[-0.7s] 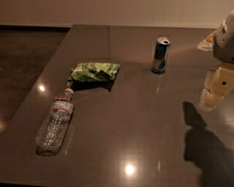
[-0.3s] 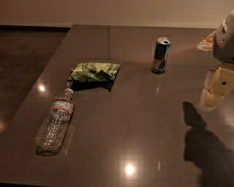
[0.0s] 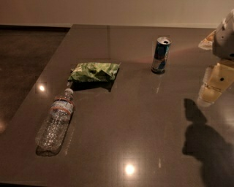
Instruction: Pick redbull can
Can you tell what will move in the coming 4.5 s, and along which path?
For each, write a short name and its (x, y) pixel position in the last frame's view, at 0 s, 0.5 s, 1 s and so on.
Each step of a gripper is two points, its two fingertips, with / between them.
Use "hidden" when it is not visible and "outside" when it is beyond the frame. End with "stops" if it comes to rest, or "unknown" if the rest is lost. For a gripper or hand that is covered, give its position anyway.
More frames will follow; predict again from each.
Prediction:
Red Bull can: (161, 55) (161, 55) (161, 55) (161, 55) (161, 55) (161, 55) (161, 55) (161, 55) (161, 51) (159, 45)
robot gripper: (202, 104)/(200, 46) (189, 89)/(195, 42) (177, 79)/(188, 40) (166, 72)/(181, 41) (155, 64)/(173, 41) (150, 62)/(166, 41) (151, 58)/(163, 43) (153, 54)/(160, 45) (154, 48)/(159, 42) (153, 42)/(157, 35)

